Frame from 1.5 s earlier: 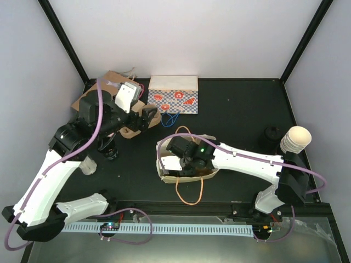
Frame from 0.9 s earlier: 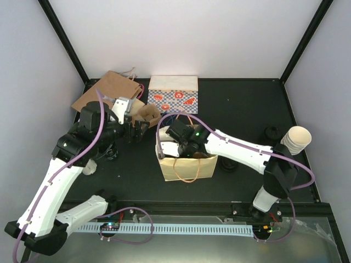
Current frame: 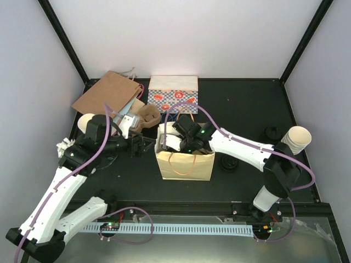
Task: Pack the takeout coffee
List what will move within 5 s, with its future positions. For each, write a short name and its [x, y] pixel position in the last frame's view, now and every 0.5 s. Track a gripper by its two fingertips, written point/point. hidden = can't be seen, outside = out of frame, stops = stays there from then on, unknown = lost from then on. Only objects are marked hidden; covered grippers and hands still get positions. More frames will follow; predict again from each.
brown pulp cup carrier: hidden hidden hidden hidden [190, 159] [188, 157] [188, 158] [188, 159] [184, 163] stops
robot's left gripper: [142, 136]/[155, 141] [143, 136]/[156, 142] [144, 136]/[156, 142] [145, 136]/[157, 142] [145, 136]/[157, 142] [144, 136]/[157, 142] [139, 139]/[154, 145] [147, 143]/[158, 147] [147, 139]/[156, 142] [151, 139]/[158, 141] [154, 140]/[155, 140]
robot's right gripper: [173, 163]/[175, 150] [172, 164]/[175, 150] [172, 165]/[175, 150] [175, 162]/[179, 148] [177, 164]/[183, 143] [176, 160]/[183, 139] [174, 154]/[184, 132] [177, 158]/[187, 137] [179, 163]/[188, 143] stops

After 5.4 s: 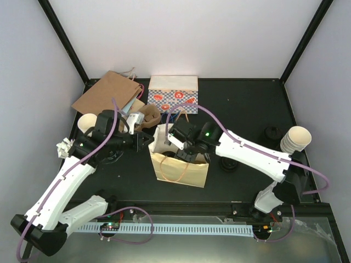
cream paper bag with orange handles: [179, 156] [180, 156] [181, 155] [183, 150] [188, 134] [196, 122] [204, 114] stops
coffee cup with black lid: [169, 159] [170, 159] [171, 158] [175, 151] [180, 134] [189, 121] [199, 113] stops
brown pulp cup carrier: [183, 165] [183, 165] [183, 165] [185, 159] [189, 145] hidden hidden hidden hidden hidden hidden
robot's left gripper: [153, 139]/[153, 139] [155, 138]/[155, 138] [155, 136]/[155, 136] [159, 126]/[159, 126] [170, 105]/[170, 105] [183, 93]/[183, 93] [188, 83]/[192, 84] [173, 79]/[186, 83] [118, 106]/[140, 108] [100, 132]/[114, 130] [87, 120]/[101, 116]
robot's right gripper: [179, 160]/[189, 140] [174, 143]/[189, 123] [185, 129]/[202, 113] [190, 127]/[206, 114] [195, 122]/[212, 110] [209, 114]/[231, 105] [213, 125]/[238, 118] [212, 136]/[236, 130] [209, 139]/[232, 134] [206, 145]/[227, 138] [211, 147]/[231, 139]

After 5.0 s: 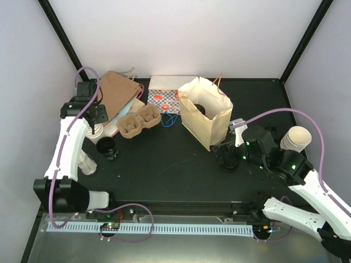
robot's left gripper: [87, 120]/[101, 116] [94, 121]/[102, 118] [93, 121]/[98, 120] [96, 121]/[96, 121] [93, 115]/[93, 115] [94, 120]/[94, 120] [97, 119]/[97, 119] [98, 119]/[98, 119] [100, 117]/[100, 117] stops

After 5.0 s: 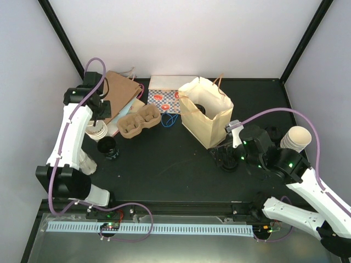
white paper cup: [95, 127] [127, 119] [152, 144] [173, 159] [186, 166] stops
robot's left gripper: [99, 115]/[100, 115] [119, 108]/[119, 108] [154, 142]/[154, 142] [170, 158]/[171, 158] [186, 164]/[186, 165] [188, 163]/[189, 163] [188, 164]/[191, 167] [190, 162]/[198, 168] [189, 159]/[198, 164] stops
robot's right gripper: [209, 150]/[229, 142] [207, 149]/[228, 142] [211, 153]/[232, 150] [215, 152]/[236, 154] [216, 157]/[237, 160] [216, 158]/[237, 160] [217, 161]/[238, 163] [221, 160]/[240, 162] [222, 158]/[239, 161] [222, 158]/[237, 161] [223, 152]/[238, 156]

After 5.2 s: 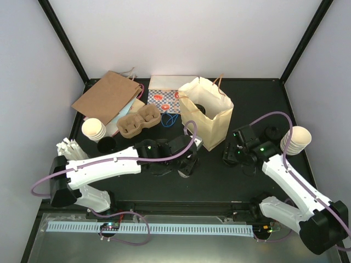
black plastic lid: [231, 157] [231, 155] [226, 154] [228, 153] [224, 154] [202, 160] [192, 158] [188, 159] [186, 160] stops
black plastic lid: [230, 158] [230, 156] [222, 158] [215, 169] stops
robot's left gripper: [190, 159]/[199, 164] [204, 160]/[212, 165] [208, 159]/[214, 162] [209, 159]/[214, 161] [186, 144]/[192, 145] [170, 148]/[175, 149] [165, 152]/[170, 153] [166, 154]/[171, 155] [166, 155]/[171, 155] [165, 158]/[170, 159] [163, 156]/[169, 156]
robot's right gripper: [225, 152]/[239, 156] [225, 151]/[239, 156] [221, 151]/[233, 157] [223, 150]/[236, 156] [219, 153]/[233, 156] [197, 162]/[211, 157] [188, 161]/[201, 153] [184, 163]/[196, 154] [182, 163]/[194, 155] stops

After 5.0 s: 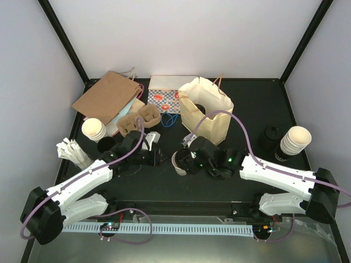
robot's left gripper: [163, 156]/[169, 156] [154, 154]/[169, 155] [159, 159]/[171, 159] [161, 159]/[171, 159] [161, 157]/[169, 157] [159, 156]/[167, 155] [161, 157]/[169, 155] [162, 157]/[169, 156] [165, 157]/[171, 155] [167, 155]/[172, 154] [172, 151]/[177, 149]
robot's right gripper: [180, 162]/[192, 153] [179, 162]/[192, 153] [177, 162]/[189, 153] [177, 163]/[189, 154] [174, 162]/[186, 152] [171, 161]/[183, 152] [171, 162]/[183, 153] [171, 162]/[183, 153] stops

